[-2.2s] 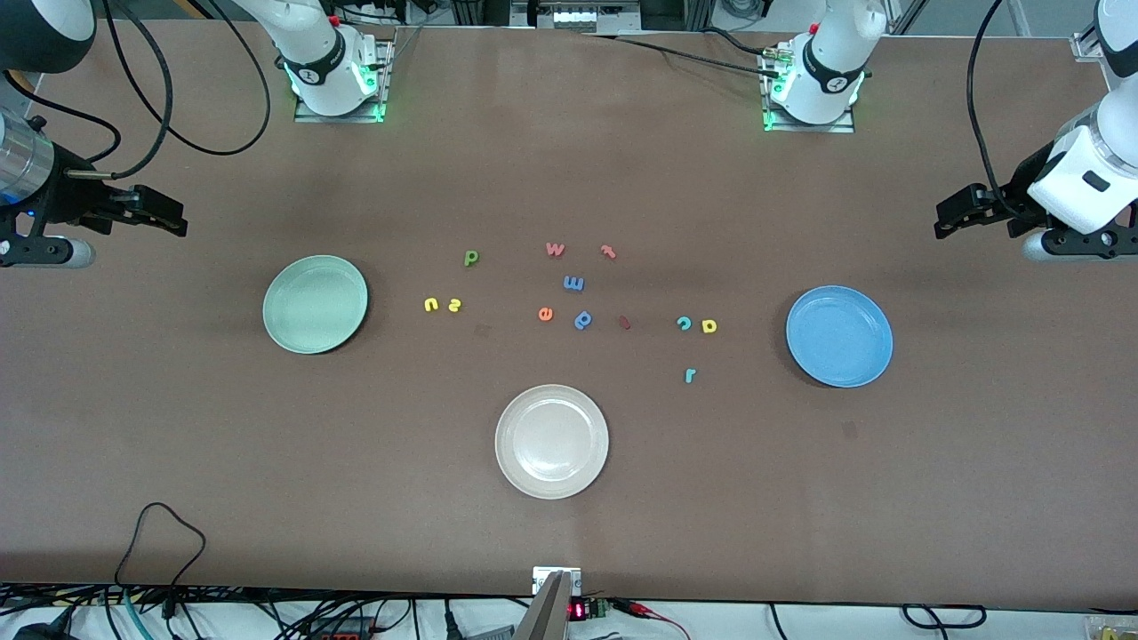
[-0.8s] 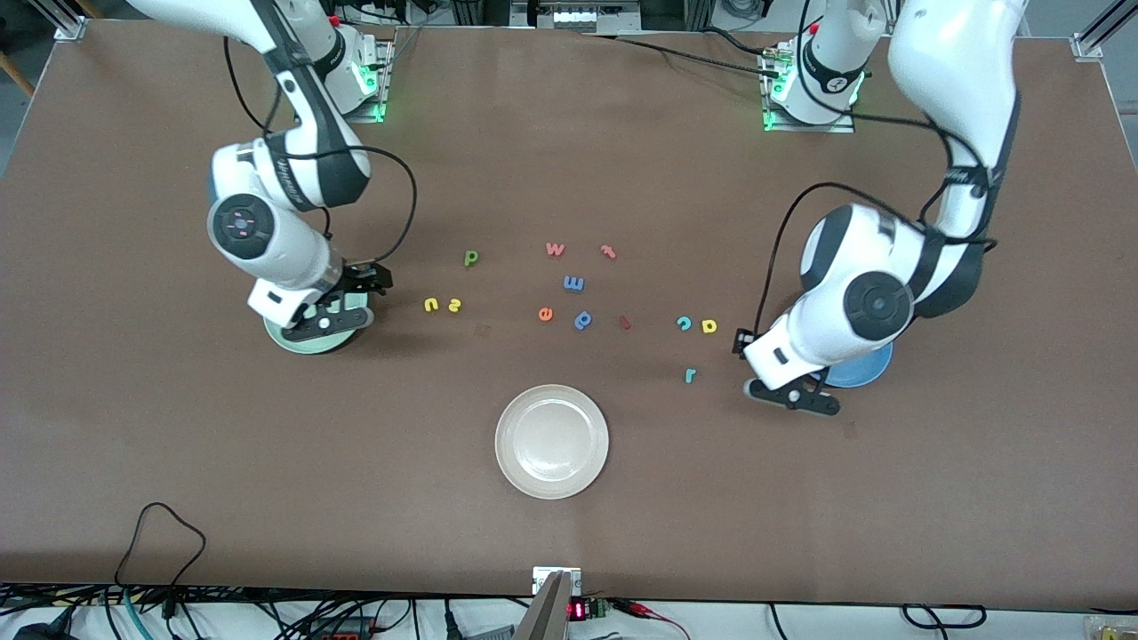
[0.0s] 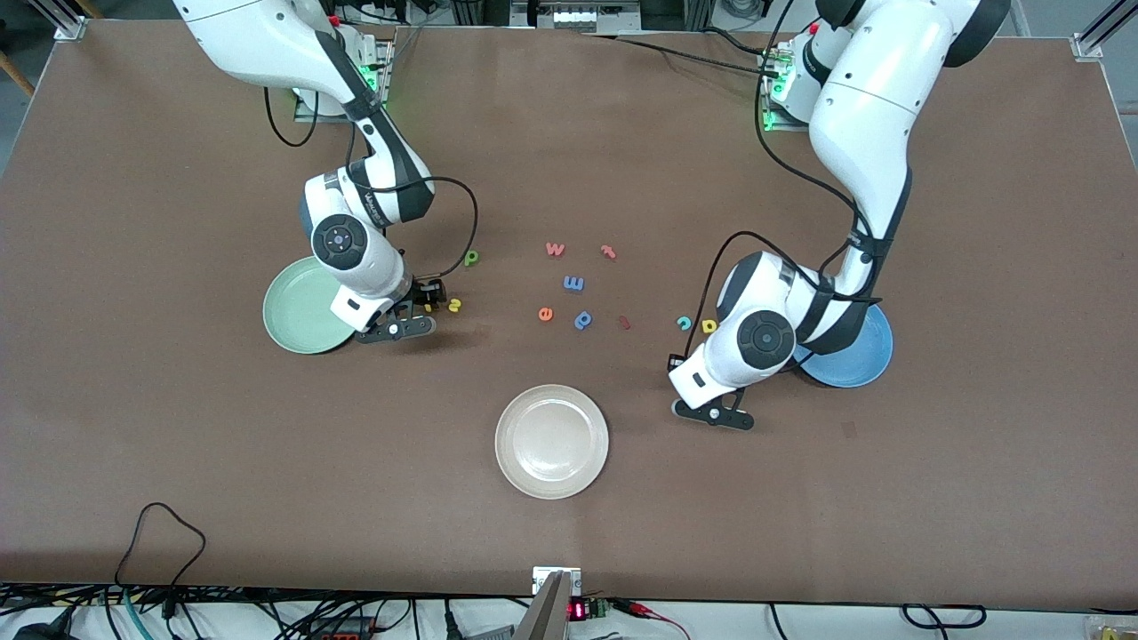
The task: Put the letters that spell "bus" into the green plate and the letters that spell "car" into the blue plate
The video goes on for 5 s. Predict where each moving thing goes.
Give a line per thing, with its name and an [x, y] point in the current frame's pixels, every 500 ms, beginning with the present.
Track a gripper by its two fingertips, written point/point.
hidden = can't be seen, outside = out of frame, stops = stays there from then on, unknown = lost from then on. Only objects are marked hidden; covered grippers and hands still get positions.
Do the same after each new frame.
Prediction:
yellow letter u: [430, 304] [430, 304] hidden hidden hidden hidden hidden hidden hidden [308, 318] [308, 318]
robot's left gripper: [683, 376]/[707, 381] [677, 377]/[700, 382] [677, 376]/[689, 378] [695, 387]/[703, 389] [788, 363]/[797, 364] [838, 338]/[848, 339] [810, 330]/[850, 336] [742, 324]/[763, 326] [703, 327]/[724, 328] stops
robot's right gripper: [399, 314]/[436, 306] [414, 310]/[439, 305] [422, 306]/[447, 300] [423, 307]/[446, 302] [424, 310]/[446, 304] [427, 310]/[439, 307] [360, 320]/[373, 318] [292, 315]/[319, 313] [319, 319]/[361, 317] [404, 305]/[425, 308] [438, 307]/[459, 312]

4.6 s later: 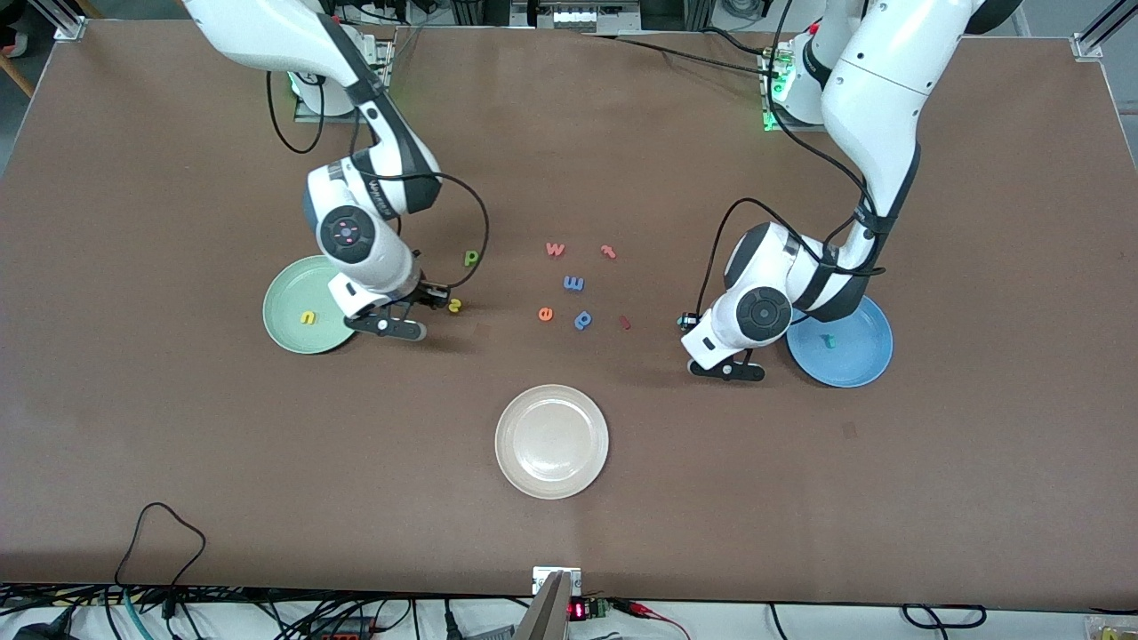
yellow letter s: [455, 306] hidden hidden hidden hidden hidden hidden hidden [329, 313] stops
robot's left gripper: [699, 326]/[720, 328] [702, 326]/[716, 327] [717, 328]/[731, 329] [822, 330]/[837, 329] [830, 320]/[846, 320] [819, 332]/[864, 332] [745, 331]/[783, 335] [674, 324]/[705, 326] [669, 323]/[698, 323] [673, 321]/[686, 321] [678, 322]/[691, 322]
robot's right gripper: [415, 303]/[436, 307] [438, 308]/[459, 313] [446, 308]/[467, 312] [451, 312]/[461, 313] [392, 320]/[402, 321] [308, 316]/[318, 316] [304, 316]/[340, 316] [383, 291]/[429, 291] [445, 275]/[477, 273] [462, 267]/[487, 264] [462, 266]/[485, 265]

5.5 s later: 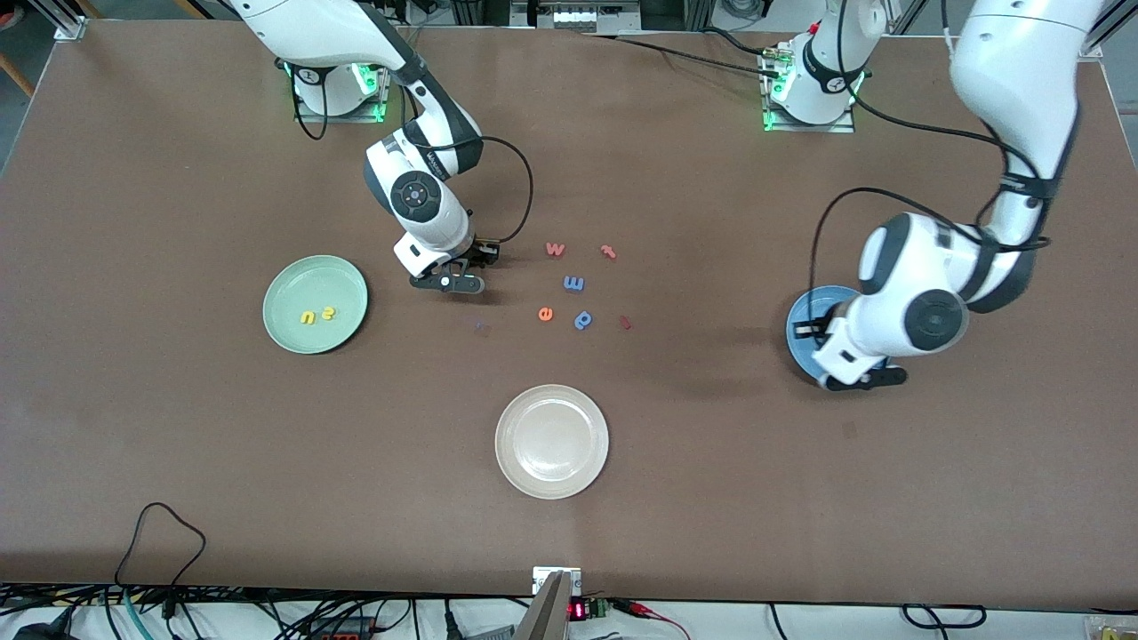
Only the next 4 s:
robot's left gripper: [806, 329]/[820, 327] [831, 325]/[847, 324] [823, 337]/[869, 333] [856, 376]/[910, 372] [927, 383]/[993, 382] [966, 339]/[1034, 334] [952, 287]/[1018, 285] [951, 249]/[1018, 247] [951, 232]/[1018, 232]
robot's right gripper: [464, 264]/[483, 265] [468, 264]/[480, 265] [460, 270]/[472, 270] [351, 307]/[363, 307] [311, 311]/[328, 311] [252, 305]/[302, 306] [125, 245]/[192, 249] [105, 247]/[173, 253] [105, 243]/[173, 249]

